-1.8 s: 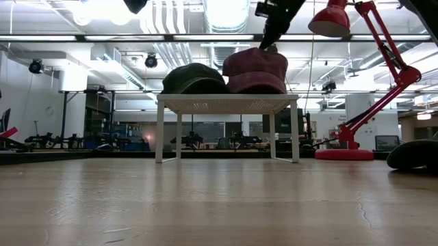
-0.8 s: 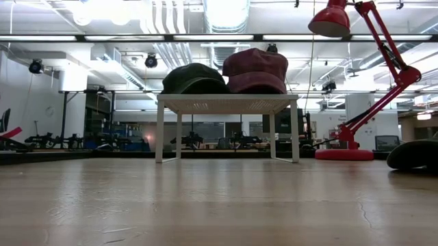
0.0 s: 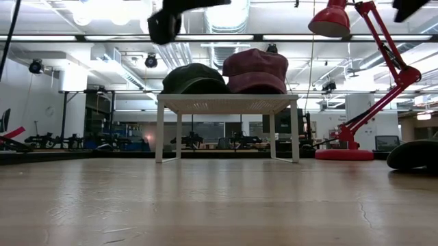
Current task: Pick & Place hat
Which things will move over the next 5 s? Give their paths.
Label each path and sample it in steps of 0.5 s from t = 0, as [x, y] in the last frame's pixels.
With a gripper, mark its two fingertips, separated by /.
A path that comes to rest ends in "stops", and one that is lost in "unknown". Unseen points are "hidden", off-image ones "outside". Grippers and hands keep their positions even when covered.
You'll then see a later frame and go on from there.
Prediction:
dark green cap: [423, 156] [423, 156] [423, 156] [422, 155] [422, 154] [421, 154] [421, 154] [417, 148] [414, 142] [411, 142] [395, 135]
robot's right gripper: [399, 7]/[400, 20] [436, 21]/[436, 36] outside outside outside outside [422, 134]/[424, 130] [408, 147]/[417, 130] outside outside [437, 145]/outside

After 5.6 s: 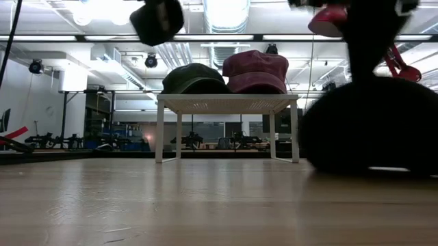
dark green cap: [375, 126] [282, 89] [213, 43] [206, 5] hidden hidden hidden hidden hidden hidden hidden
robot's right gripper: [361, 92]/[361, 92] [277, 1]/[277, 1] outside outside outside outside outside outside outside outside outside

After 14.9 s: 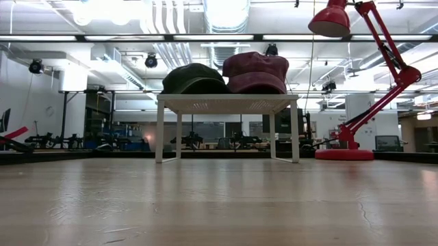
robot's right gripper: outside outside outside outside outside outside outside outside outside outside [313, 26]/[311, 30]

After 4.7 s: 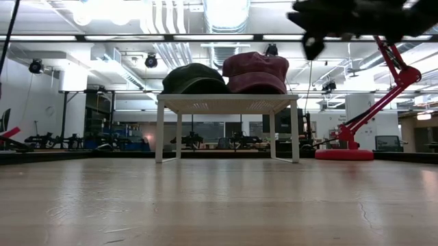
dark green cap: hidden hidden hidden [192, 42] [195, 56] [196, 60] [196, 62] [195, 65] [193, 68] stops
robot's left gripper: outside outside outside [199, 2]/outside [199, 21]/[197, 19] [203, 32]/[202, 31] [203, 40]/[202, 38] [197, 53]/[196, 48] [191, 53]/[192, 52] [191, 53]/[192, 50] [187, 39]/[189, 36]
robot's right gripper: [289, 7]/[285, 14] [318, 34]/[317, 37] [319, 39]/[318, 40] [316, 64]/[316, 65] [316, 63]/[315, 65] [315, 62]/[315, 64] [316, 63]/[315, 64] [318, 64]/[317, 66] [318, 67]/[318, 68] stops

